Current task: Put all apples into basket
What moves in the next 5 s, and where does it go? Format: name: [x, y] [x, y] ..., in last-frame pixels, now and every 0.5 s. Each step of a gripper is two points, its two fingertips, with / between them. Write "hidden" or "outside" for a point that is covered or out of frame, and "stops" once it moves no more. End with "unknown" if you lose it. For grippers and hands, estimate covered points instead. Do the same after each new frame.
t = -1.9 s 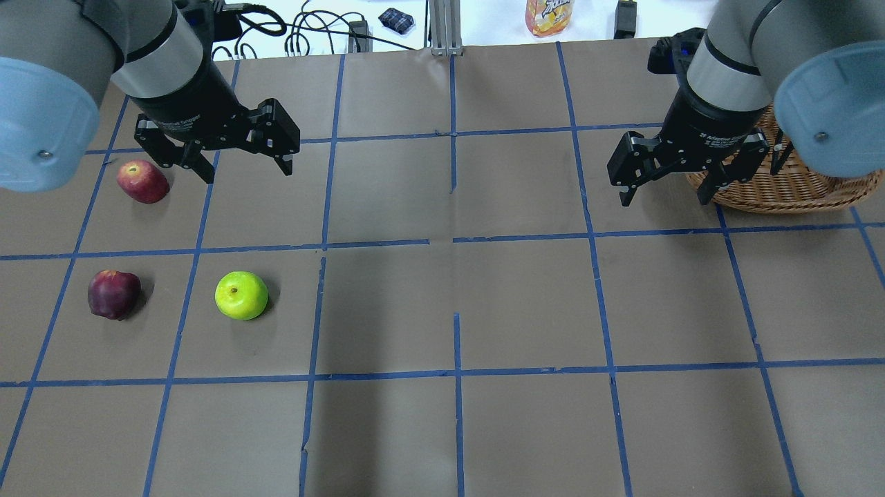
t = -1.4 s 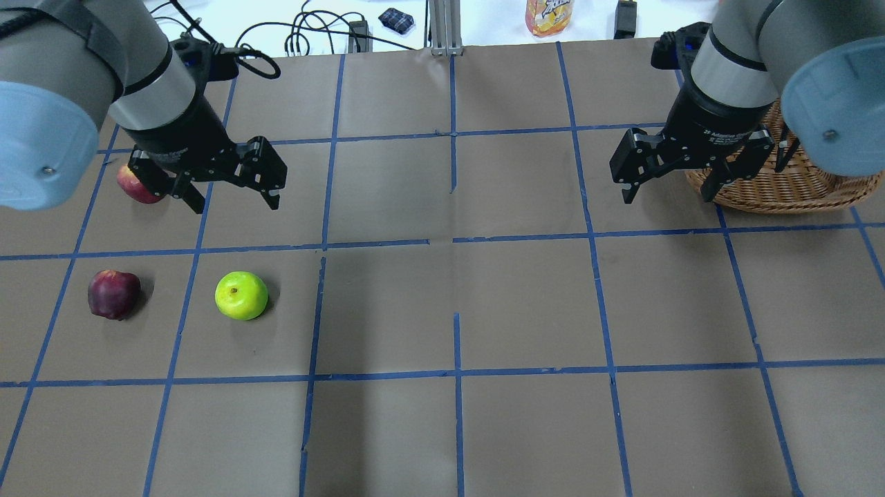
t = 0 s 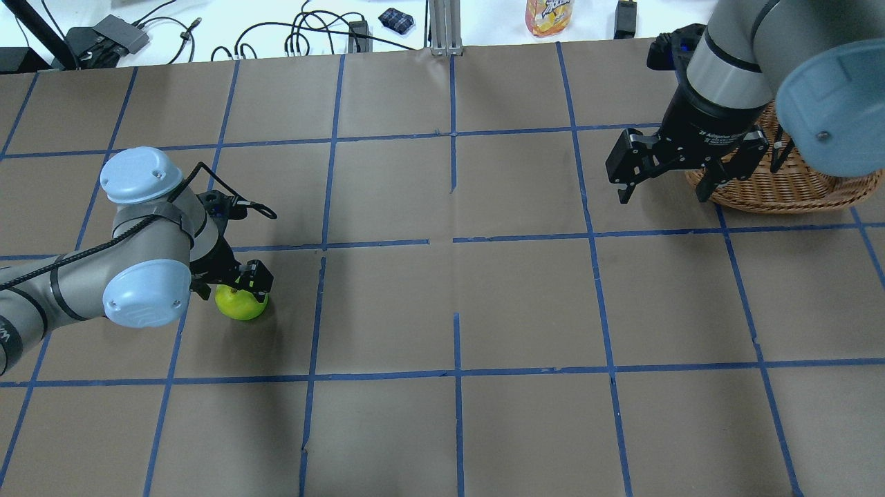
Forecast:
green apple: [241, 295] [241, 289] [257, 255] [358, 238] [432, 228] [447, 227] stops
robot's left gripper: [211, 295]/[261, 297] [216, 296]/[264, 298] [234, 259]/[279, 253] [337, 242]/[379, 227] [414, 236]/[455, 220] [424, 230]/[470, 213] [361, 207]/[411, 195] [256, 214]/[311, 213] [152, 246]/[205, 255] [87, 258]/[135, 269] [81, 276]/[125, 287]
robot's right gripper: [624, 198]/[695, 197] [622, 204]/[693, 202] [624, 205]/[695, 204] [625, 204]/[696, 202] [623, 205]/[694, 204] [623, 207]/[693, 206] [610, 210]/[678, 210] [525, 194]/[585, 200] [466, 199]/[520, 208] [437, 205]/[487, 214] [428, 214]/[476, 222]

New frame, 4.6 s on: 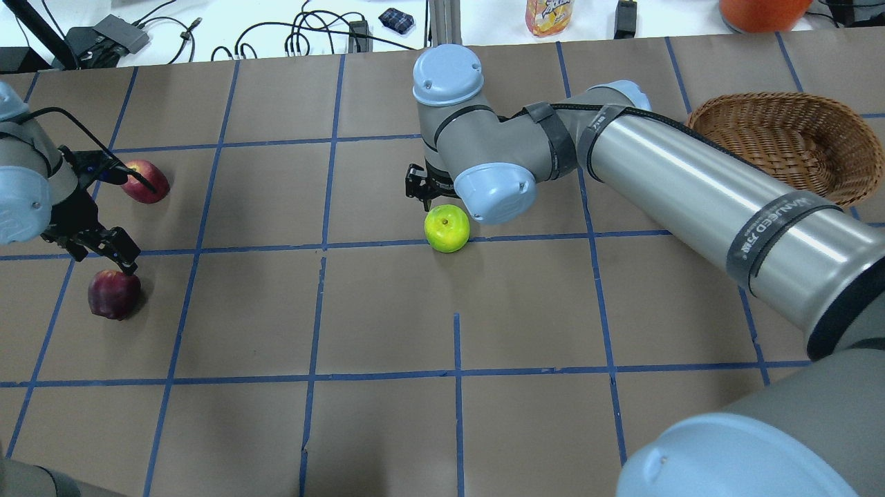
green apple: [447, 228] [447, 228] [447, 228] [448, 229] [449, 229] [469, 220] [572, 189] [734, 147] [816, 134] [833, 143] [838, 154]
dark red apple: [115, 294] [115, 294] [129, 284] [145, 274] [193, 255] [264, 238] [337, 236] [421, 242] [456, 238] stops
robot's left gripper: [84, 259]/[131, 272] [84, 281]/[127, 291] [99, 295]/[139, 304] [109, 287]/[146, 294] [175, 259]/[217, 260] [248, 244]/[290, 235] [333, 242]/[373, 227] [419, 251]/[456, 232] [440, 252]/[480, 228] [395, 213]/[439, 188] [268, 177]/[320, 170]
robot's right gripper: [432, 208]/[481, 217] [428, 218]/[476, 225] [426, 225]/[474, 232] [421, 218]/[469, 225] [424, 224]/[471, 231] [438, 229]/[481, 232] [539, 178]/[589, 179] [720, 142]/[777, 134] [800, 136]/[853, 127] [814, 147]/[863, 136] [813, 153]/[862, 142]

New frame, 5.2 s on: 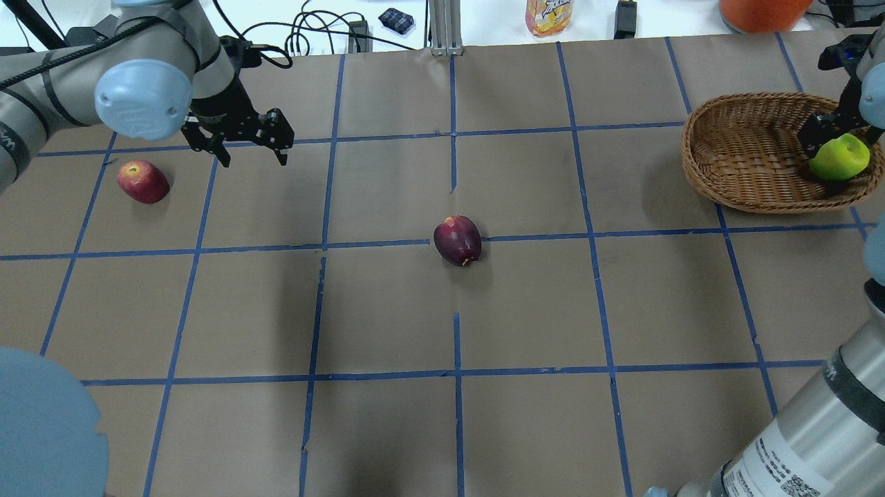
dark red apple: [458, 240] [458, 240] [458, 240] [458, 240] [458, 240] [458, 240] [458, 240] [466, 233] [485, 217] [598, 179] [743, 151]
light red apple: [142, 181] [142, 181] [142, 181] [142, 181] [139, 181] [142, 176] [182, 177] [237, 190] [287, 209] [360, 224] [425, 239]
robot's left gripper: [231, 164]/[283, 161] [160, 144]/[206, 151] [128, 152]/[169, 163] [113, 171]/[152, 181] [119, 179]/[157, 189] [126, 175]/[159, 183] [166, 176]/[200, 181] [222, 188]/[260, 188] [279, 206]/[319, 201] [333, 230]/[375, 222] [411, 241]/[451, 233]
robot's right gripper: [813, 152]/[868, 139] [785, 134]/[844, 122] [613, 133]/[672, 133] [493, 180]/[550, 177] [445, 205]/[497, 197] [432, 223]/[481, 214] [434, 232]/[482, 223] [434, 239]/[482, 230] [443, 228]/[483, 221] [560, 177]/[605, 171] [734, 145]/[781, 139]

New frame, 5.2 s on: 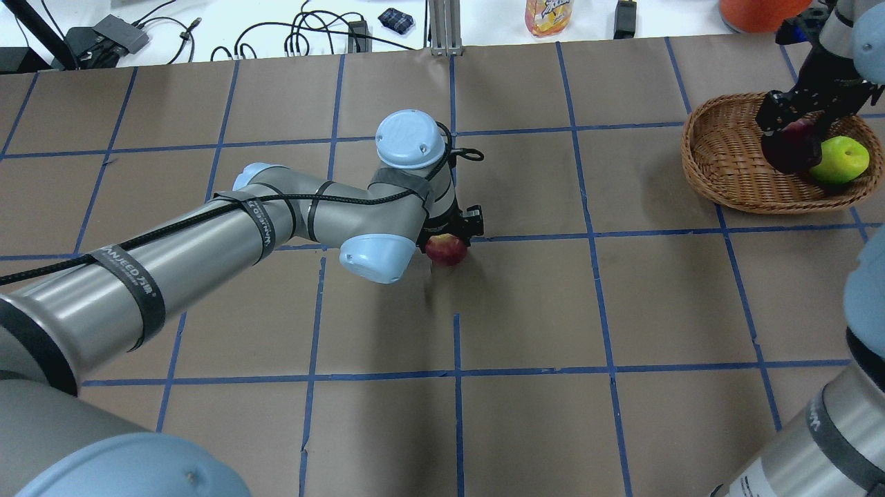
dark red apple: [790, 145] [789, 154] [789, 163] [788, 170] [788, 170] [788, 170] hidden [788, 170] stops
light red apple: [445, 244] [449, 242] [453, 240] [456, 239] [456, 239] [456, 239] [456, 239] [456, 239] [456, 239] [458, 234] [488, 211]
robot's left gripper: [425, 246]/[464, 240] [431, 235]/[479, 228] [394, 217]/[448, 215] [277, 222]/[341, 228] [210, 203]/[280, 200] [203, 186]/[275, 181] [204, 180]/[276, 177] [203, 185]/[275, 181] [205, 184]/[276, 181] [205, 183]/[276, 179] [201, 177]/[272, 172]
robot's right gripper: [766, 142]/[812, 135] [770, 152]/[813, 145] [773, 162]/[819, 155] [781, 156]/[834, 150] [669, 132]/[727, 136] [535, 159]/[592, 169] [460, 197]/[511, 207] [438, 218]/[487, 228] [433, 234]/[480, 243] [437, 234]/[480, 244] [453, 208]/[490, 219]

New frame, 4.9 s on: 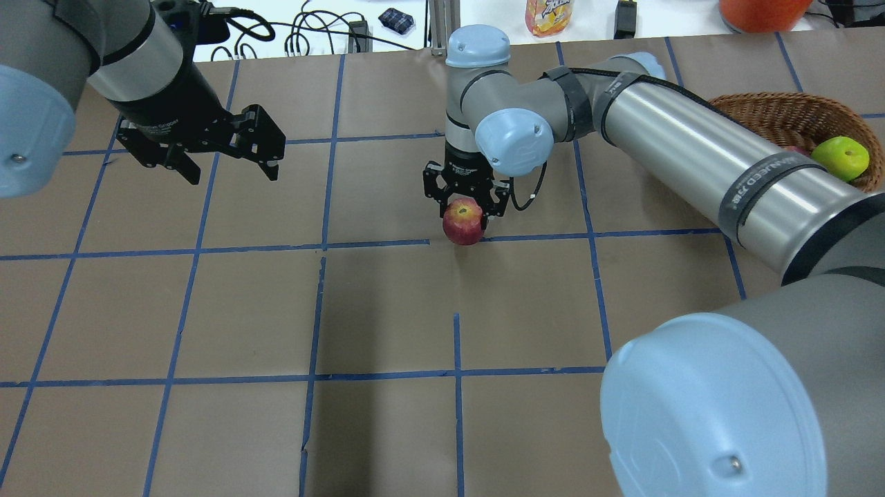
light red apple: [465, 221] [591, 165] [690, 145] [747, 148] [738, 158] stops
robot's left gripper: [202, 179]/[273, 174] [200, 171]/[271, 166] [200, 156]/[271, 150] stops
robot's right gripper: [447, 217]/[483, 228] [550, 151]/[592, 163] [698, 137]/[745, 139] [729, 147]/[772, 147] [722, 154]/[763, 154] [721, 144]/[776, 144] [686, 125]/[747, 118] [638, 130]/[708, 122] [618, 180]/[693, 178] [619, 198]/[695, 196] [625, 178]/[703, 177]

